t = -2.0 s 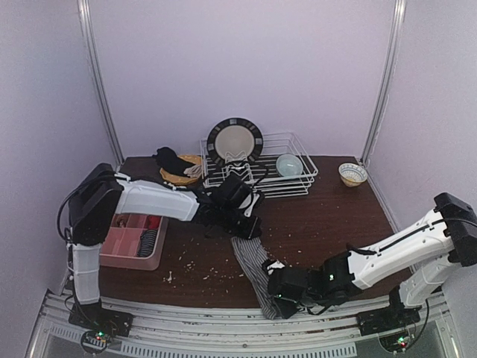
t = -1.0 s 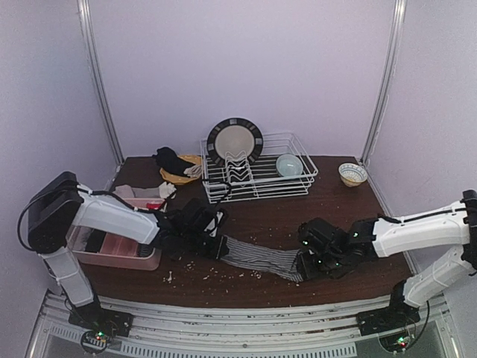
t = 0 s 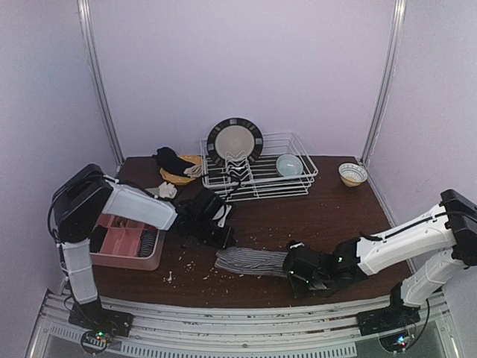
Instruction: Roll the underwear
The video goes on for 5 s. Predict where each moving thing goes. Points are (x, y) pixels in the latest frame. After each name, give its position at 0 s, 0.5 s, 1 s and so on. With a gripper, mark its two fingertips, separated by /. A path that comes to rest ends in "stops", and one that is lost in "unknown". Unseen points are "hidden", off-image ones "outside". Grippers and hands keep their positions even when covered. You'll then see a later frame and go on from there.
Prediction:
grey striped underwear: (257, 263) (266, 264) (267, 266) (268, 267) (272, 268) (275, 267) (276, 267) (276, 267) (282, 263) (287, 260) (289, 259)
left gripper: (223, 249)/(228, 247) (228, 276)/(234, 272) (229, 284)/(239, 276) (241, 295)/(250, 289) (249, 299)/(263, 289) (203, 289)/(216, 275) (183, 289)/(198, 270) (182, 289)/(197, 271) (196, 298)/(211, 280) (241, 300)/(247, 267) (269, 284)/(269, 251)
right gripper: (294, 292)/(288, 278) (299, 252)/(294, 236) (292, 249)/(288, 240) (279, 252)/(275, 243) (288, 249)/(282, 240) (278, 305)/(263, 291) (264, 316)/(247, 304) (266, 318)/(248, 306) (275, 297)/(267, 290) (285, 288)/(281, 283) (288, 285)/(285, 281)

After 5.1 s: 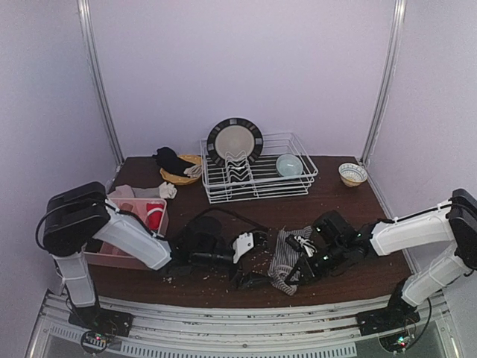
grey striped underwear: (289, 259) (289, 259) (289, 259) (289, 259) (288, 258) (288, 253) (281, 247) (275, 242) (273, 243) (272, 252) (277, 266)
left gripper: (272, 280)/(271, 248) (270, 285)/(276, 257) (273, 286)/(279, 264) (279, 280)/(280, 265) (282, 274)/(281, 269) (285, 269)/(285, 266) (280, 261)/(281, 258) (275, 259)/(276, 257) (272, 259)/(273, 257) (269, 266)/(270, 263) (272, 280)/(273, 278)
right gripper: (288, 285)/(285, 281) (288, 285)/(285, 281) (288, 285)/(285, 281) (289, 283)/(286, 278) (291, 275)/(287, 270) (293, 279)/(288, 273) (291, 267)/(286, 261) (284, 260)/(279, 254) (278, 242)/(275, 237) (280, 244)/(277, 239) (293, 263)/(289, 258)

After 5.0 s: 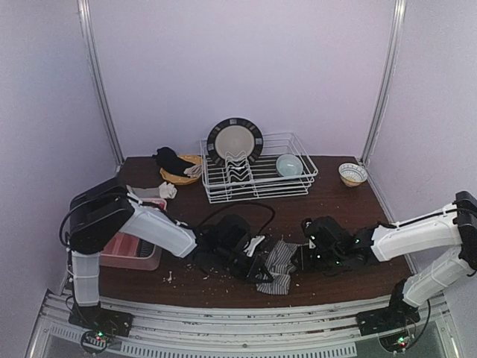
grey striped underwear: (278, 268) (274, 267) (272, 263) (272, 263) (273, 267) (274, 270) (275, 276) (275, 277) (276, 282) stops
left gripper: (272, 281)/(273, 279) (268, 281)/(269, 279) (265, 281)/(266, 278) (261, 280)/(263, 277) (252, 287)/(250, 275) (243, 295)/(237, 273) (250, 302)/(256, 277) (260, 306)/(270, 287) (261, 305)/(267, 295) (261, 304)/(264, 301) (265, 299)/(268, 296)
right gripper: (294, 265)/(291, 260) (282, 280)/(273, 272) (284, 305)/(263, 291) (284, 306)/(263, 293) (279, 301)/(266, 292) (274, 296)/(268, 291) (273, 299)/(270, 296) (274, 301)/(271, 297) (279, 296)/(275, 292) (284, 294)/(279, 289) (288, 301)/(280, 294)

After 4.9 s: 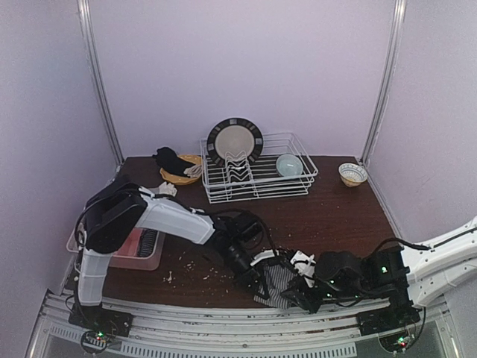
grey striped underwear: (277, 283) (275, 281) (274, 279) (277, 277) (278, 275) (280, 274) (281, 275) (281, 282) (281, 288) stops
left gripper: (265, 299)/(268, 297) (264, 295)/(267, 293) (262, 292)/(266, 290) (263, 291)/(267, 289) (256, 294)/(263, 283) (251, 302)/(261, 274) (267, 295)/(272, 281) (266, 298)/(271, 288) (265, 300)/(270, 296) stops
right gripper: (288, 301)/(280, 294) (287, 301)/(279, 295) (286, 301)/(278, 295) (286, 296)/(279, 291) (284, 290)/(280, 286) (283, 286)/(280, 283) (284, 286)/(281, 282) (291, 288)/(287, 284) (297, 290)/(293, 285) (302, 288)/(298, 283) (307, 282)/(302, 276)

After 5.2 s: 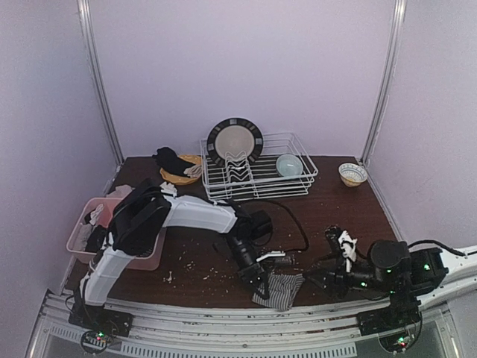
grey striped underwear: (279, 290) (278, 289) (278, 289) (276, 288) (275, 286) (281, 283) (284, 283) (288, 284) (295, 284) stops
left gripper: (265, 299)/(268, 298) (265, 296)/(268, 294) (266, 294)/(270, 292) (263, 293)/(267, 290) (249, 289)/(255, 286) (230, 294)/(246, 286) (252, 294)/(270, 286) (274, 286)/(288, 277) (287, 281)/(294, 277) (291, 282)/(296, 280) (290, 283)/(295, 280)
right gripper: (309, 280)/(303, 274) (299, 304)/(289, 296) (291, 316)/(274, 304) (290, 318)/(276, 303) (287, 307)/(275, 295) (285, 290)/(282, 286) (288, 289)/(285, 285) (292, 288)/(289, 284) (302, 286)/(299, 281) (306, 285)/(303, 281) (306, 288)/(302, 283)

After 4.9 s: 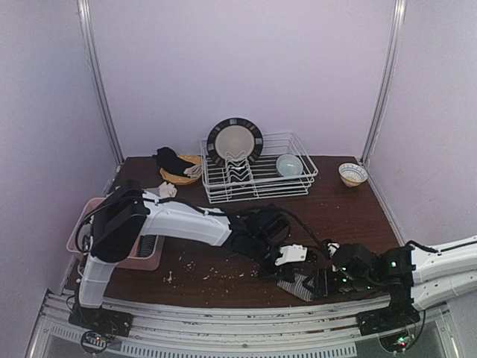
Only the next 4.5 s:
grey striped underwear: (297, 286) (297, 286) (302, 288) (288, 263) (258, 240) (249, 234) (214, 211) (162, 194) (134, 213) (144, 224)
left gripper: (291, 283)/(295, 280) (288, 283)/(293, 280) (283, 288)/(290, 282) (239, 265)/(257, 254) (243, 256)/(254, 245) (247, 238)/(251, 232) (211, 211)/(215, 205) (161, 192)/(165, 187) (135, 205)/(141, 203) (144, 220)/(149, 217)
right gripper: (306, 288)/(303, 283) (300, 289)/(296, 284) (307, 289)/(303, 286) (294, 266)/(292, 262) (265, 246)/(265, 241) (255, 240)/(255, 235) (261, 237)/(262, 232) (270, 245)/(271, 240) (271, 266)/(271, 262) (281, 263)/(281, 260)

